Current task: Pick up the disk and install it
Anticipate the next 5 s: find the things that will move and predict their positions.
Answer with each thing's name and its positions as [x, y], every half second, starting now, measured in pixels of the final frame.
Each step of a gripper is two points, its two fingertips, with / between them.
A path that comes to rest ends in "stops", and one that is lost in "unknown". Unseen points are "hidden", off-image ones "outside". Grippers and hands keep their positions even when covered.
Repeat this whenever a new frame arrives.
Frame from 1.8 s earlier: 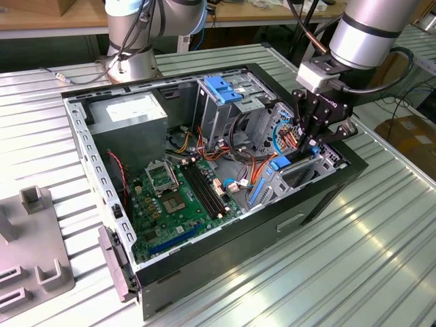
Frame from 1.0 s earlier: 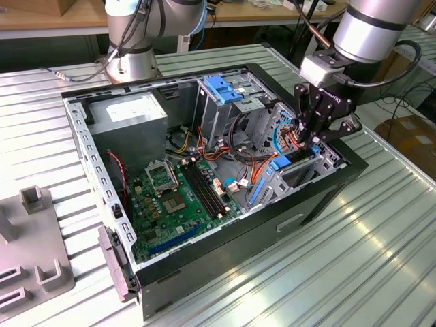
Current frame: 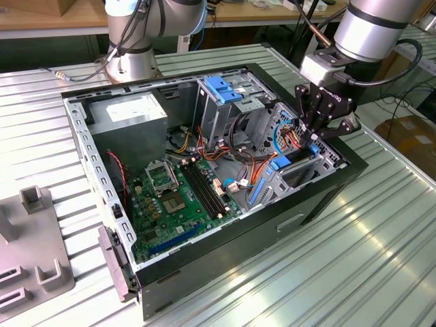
gripper: [307, 143]/[307, 143] [307, 143]/[307, 143] [307, 142]/[308, 143] [307, 142]/[308, 142] [307, 142]/[307, 142] [307, 141]/[307, 141] [310, 136]/[310, 136] [313, 132]/[313, 132] [312, 132]/[312, 132] [308, 133]/[309, 133] [307, 131]/[307, 131]

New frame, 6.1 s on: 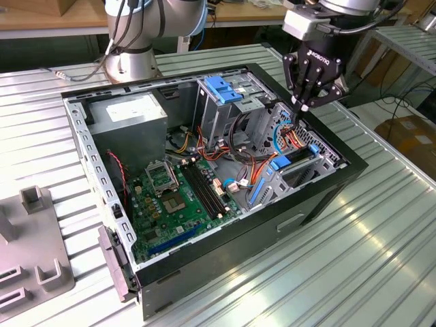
gripper: [298, 118]/[298, 118] [294, 114]/[298, 116] [294, 114]/[299, 118] [291, 115]/[300, 121] [294, 119]/[302, 124] [301, 124]/[301, 124] [298, 123]/[306, 127] [296, 126]/[304, 130] [296, 129]/[302, 132] stops

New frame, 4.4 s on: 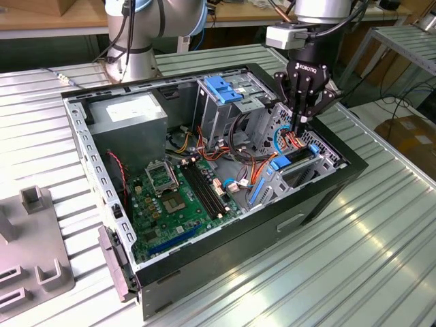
gripper: [297, 130]/[300, 132] [297, 130]/[299, 132] [295, 133]/[297, 134] [294, 135]/[297, 137] [295, 138]/[298, 139] [297, 139]/[300, 141] [294, 141]/[296, 143] stops

